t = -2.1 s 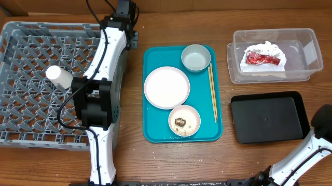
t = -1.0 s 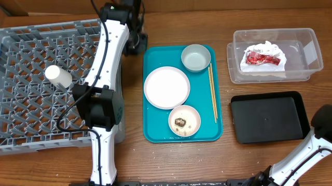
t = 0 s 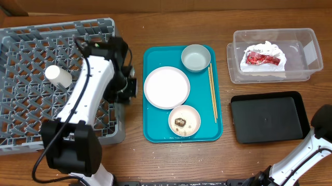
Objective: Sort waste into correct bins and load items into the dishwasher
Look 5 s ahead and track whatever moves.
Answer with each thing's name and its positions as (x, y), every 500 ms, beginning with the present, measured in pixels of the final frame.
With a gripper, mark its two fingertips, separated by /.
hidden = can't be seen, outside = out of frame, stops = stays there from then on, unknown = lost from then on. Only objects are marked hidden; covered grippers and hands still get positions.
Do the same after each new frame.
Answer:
robot's left gripper: (130, 104)/(130, 104) (121, 116)/(121, 116) (116, 114)/(116, 114) (124, 68)/(124, 68) (126, 64)/(126, 64) (123, 53)/(125, 53) (173, 55)/(191, 66) (194, 50)/(208, 63) (201, 61)/(211, 72) (202, 68)/(206, 73) (210, 52)/(210, 52)

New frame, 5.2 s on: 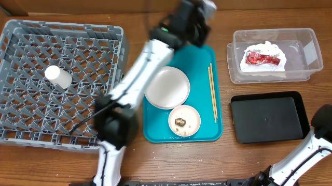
grey bowl: hidden (79, 13) (83, 23) (86, 32) (81, 39) (76, 42) (83, 35) (80, 44) (77, 55) (74, 57) (72, 57)
robot's left gripper: (201, 26)/(201, 26) outside (78, 20)/(78, 20) (82, 20)/(82, 20) (71, 29)/(71, 29) (67, 29)/(67, 29) (76, 25)/(76, 25) (76, 32)/(76, 32) (66, 43)/(67, 38) (51, 39)/(52, 39) (73, 52)/(74, 52)

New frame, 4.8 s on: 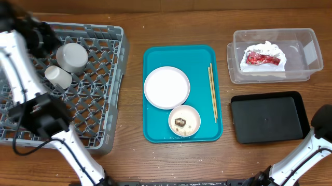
pale pink plate: (167, 88) (167, 88) (167, 88) (167, 88) (167, 88) (166, 88) (166, 86) (151, 50) (119, 33) (103, 41) (102, 50)
robot's left gripper: (63, 44)/(63, 44) (69, 58)/(69, 58) (57, 49)/(57, 49) (115, 43)/(130, 30) (178, 78)/(196, 78) (182, 85)/(193, 85) (188, 86)/(188, 86) (170, 39)/(170, 39) (128, 33)/(128, 33) (104, 37)/(104, 37) (107, 45)/(107, 44)

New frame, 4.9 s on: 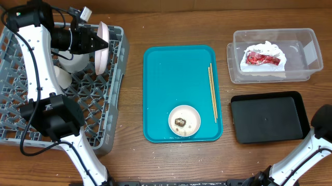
pale pink plate: (102, 49) (102, 53) (103, 55) (103, 55) (103, 55) hidden hidden (99, 53) stops
robot's left gripper: (108, 44)/(108, 44) (88, 45)/(95, 42) (95, 34)/(95, 34) (142, 53)/(142, 53) (117, 52)/(117, 52) (107, 40)/(107, 40) (149, 48)/(164, 49) (190, 57)/(205, 55) (206, 77)/(213, 76) (206, 77)/(213, 76) (204, 82)/(211, 81)

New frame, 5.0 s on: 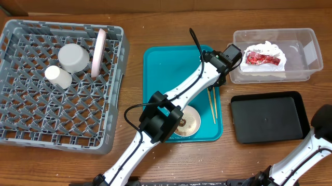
wooden chopstick: (210, 96) (203, 91) (171, 70) (129, 58) (111, 61) (109, 72) (108, 77) stops
robot's left gripper: (204, 82)/(211, 81) (204, 82)/(204, 82) (182, 44)/(182, 44) (128, 38)/(128, 38) (108, 47)/(111, 48) (106, 51)/(117, 52) (179, 40)/(187, 38) (213, 53)/(224, 53) (205, 60)/(215, 60) (204, 67)/(213, 67) (204, 73)/(213, 73)

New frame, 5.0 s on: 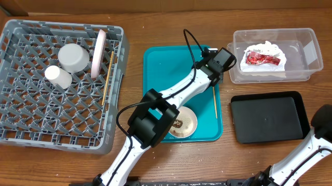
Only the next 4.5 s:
wooden chopstick: (214, 91) (215, 91) (208, 91) (208, 82) (172, 75) (136, 67) (113, 65) (109, 69) (108, 74) (108, 77)
robot's left gripper: (204, 73)/(213, 73) (207, 73)/(215, 73) (210, 75)/(210, 75) (211, 61)/(211, 61) (163, 34)/(163, 34) (122, 42)/(122, 42) (114, 48)/(114, 48) (106, 47)/(110, 48) (109, 47)/(116, 48) (141, 23)/(150, 23)

